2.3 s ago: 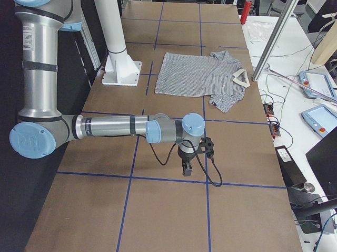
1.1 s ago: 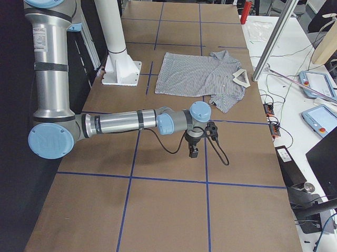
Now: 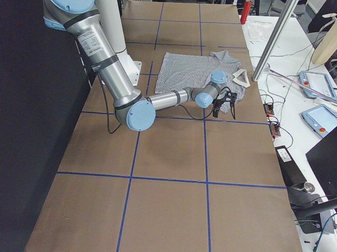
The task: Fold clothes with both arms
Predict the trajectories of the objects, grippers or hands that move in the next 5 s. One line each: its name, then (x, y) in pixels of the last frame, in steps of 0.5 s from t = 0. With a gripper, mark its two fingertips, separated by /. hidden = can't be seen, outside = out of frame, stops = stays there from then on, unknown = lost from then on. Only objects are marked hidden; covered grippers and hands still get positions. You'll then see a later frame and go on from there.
robot's left gripper: outside outside outside outside outside outside outside outside outside/(197, 2) (206, 16)/(205, 19) (216, 33)/(216, 37)
robot's right gripper: (219, 107)/(216, 117) (225, 106)/(222, 114) (226, 108)/(223, 115) (225, 111)/(224, 112) (224, 101)/(224, 101) (223, 88)/(223, 88) (227, 83)/(227, 83) (229, 83)/(229, 84) (230, 72)/(226, 80) (224, 64)/(218, 74) (218, 73)/(212, 84)

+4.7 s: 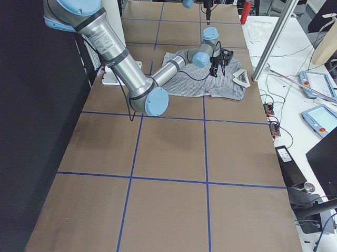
robot's left gripper: (209, 23)/(208, 26) (220, 38)/(220, 42) (223, 47)/(223, 50) (225, 49)/(224, 52) (226, 50)/(226, 53) (226, 51)/(226, 53) (227, 52)/(227, 52) (225, 53)/(225, 53) (227, 59)/(227, 59) (229, 60)/(229, 61) (223, 61)/(224, 63)
robot's right gripper: (221, 67)/(216, 77) (215, 75)/(210, 86) (214, 76)/(209, 87) (214, 76)/(209, 87) (214, 76)/(209, 88) (214, 76)/(209, 88) (214, 76)/(208, 87) (213, 75)/(208, 86) (213, 74)/(208, 86) (213, 74)/(208, 85) (210, 72)/(205, 83)

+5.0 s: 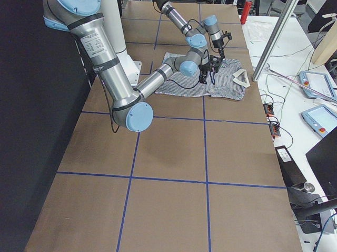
robot's left gripper: (224, 62)/(225, 63) (204, 56)/(205, 57) (195, 52)/(196, 52) (195, 51)/(196, 52) (195, 51)/(196, 52) (195, 51)/(196, 52) (195, 50)/(196, 50) (183, 43)/(185, 42) (169, 47)/(170, 48) (162, 52)/(164, 55) (162, 54)/(163, 57)
robot's right gripper: (211, 72)/(206, 84) (191, 68)/(184, 78) (167, 76)/(160, 84) (162, 85)/(156, 91) (160, 88)/(154, 93) (158, 92)/(155, 94) (156, 92)/(156, 92) (155, 92)/(154, 92) stops

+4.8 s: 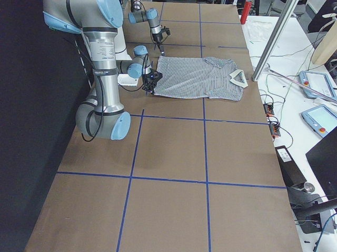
striped polo shirt: (200, 79) (200, 79) (200, 79) (199, 79) (199, 78) (199, 79) (200, 79) (205, 80) (208, 80) stops
robot's left gripper: (162, 54)/(163, 57) (162, 55)/(163, 58) (162, 56)/(163, 58) (162, 58)/(162, 58) (160, 55)/(160, 55) (152, 50)/(152, 50) (169, 48)/(169, 48) (195, 49)/(195, 50) (210, 51)/(210, 51) (215, 51)/(215, 51) (217, 53)/(218, 53)
robot's right gripper: (153, 94)/(153, 94) (153, 94)/(153, 94) (153, 94)/(153, 94) (153, 94)/(153, 94) (151, 93)/(151, 93) (147, 89)/(147, 89) (168, 81)/(168, 82) (198, 87)/(198, 87) (215, 92)/(215, 92) (221, 94)/(221, 94) (223, 95)/(223, 95)

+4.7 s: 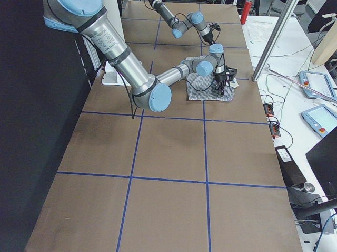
robot's right gripper: (222, 94)/(222, 94) (223, 95)/(223, 95) (222, 94)/(220, 96) (213, 90)/(211, 94) (200, 92)/(195, 98) (194, 94)/(189, 100) (191, 98)/(188, 101) (178, 92)/(178, 92) (174, 90)/(174, 91) (190, 91)/(185, 96) (193, 94)/(187, 99)

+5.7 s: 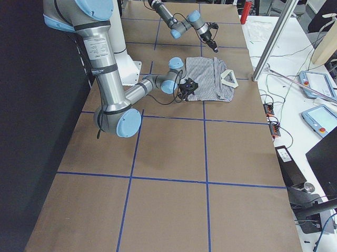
striped polo shirt: (211, 79) (211, 79) (211, 79) (210, 80) (191, 85) (173, 91) (172, 91) (170, 91) stops
robot's left gripper: (216, 52)/(217, 53) (216, 52)/(217, 53) (216, 52)/(217, 53) (216, 52)/(217, 53) (210, 50)/(211, 51) (199, 48)/(200, 48) (183, 54)/(184, 54) (171, 62)/(173, 63) stops
robot's right gripper: (193, 95)/(186, 101) (193, 97)/(186, 103) (190, 100)/(189, 101) (188, 98)/(188, 98) (161, 98)/(161, 98) (135, 91)/(135, 92) (139, 89)/(133, 94) (164, 84)/(154, 92) (172, 87)/(162, 96) (173, 90)/(163, 99) (173, 91)/(163, 99)

